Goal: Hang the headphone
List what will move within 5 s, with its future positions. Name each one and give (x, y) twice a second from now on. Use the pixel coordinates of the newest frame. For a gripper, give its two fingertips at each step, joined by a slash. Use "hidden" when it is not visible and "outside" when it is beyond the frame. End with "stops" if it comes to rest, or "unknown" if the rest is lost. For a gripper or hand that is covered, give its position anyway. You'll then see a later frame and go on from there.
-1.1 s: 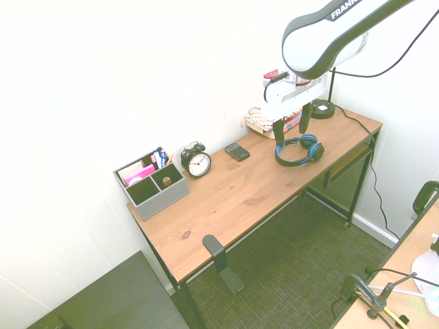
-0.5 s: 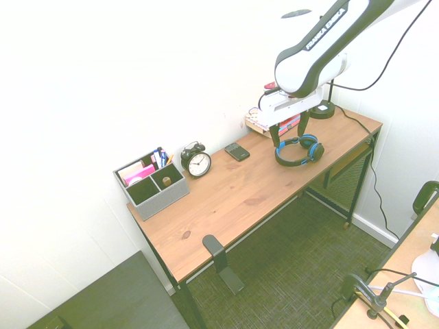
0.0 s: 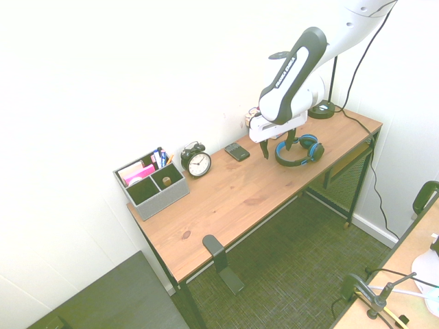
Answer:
black and blue headphones: (300, 151) (300, 151) (299, 151) (298, 151) (293, 140) (295, 118) (289, 163) (266, 238) (260, 277) (248, 284) (242, 287)
robot gripper: (267, 159)/(287, 150) (264, 161)/(284, 153) (267, 163)/(282, 156) (270, 164)/(279, 159) (272, 151)/(277, 149) (273, 130)/(278, 128) (265, 186)/(271, 183) (244, 253)/(249, 249) (241, 288)/(245, 285) (230, 294)/(235, 291) (223, 296)/(230, 291)

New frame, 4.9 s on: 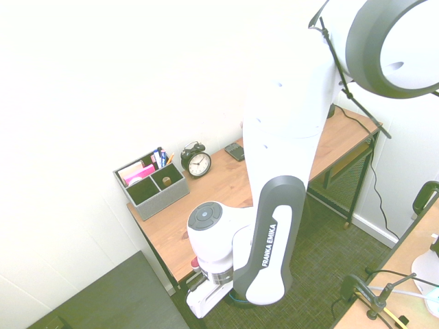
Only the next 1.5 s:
black and blue headphones: (242, 286) (241, 290) (233, 300) (237, 300)
robot gripper: (224, 295)/(229, 292) (217, 300)/(236, 287) (210, 294)/(234, 277) (215, 258)/(243, 239)

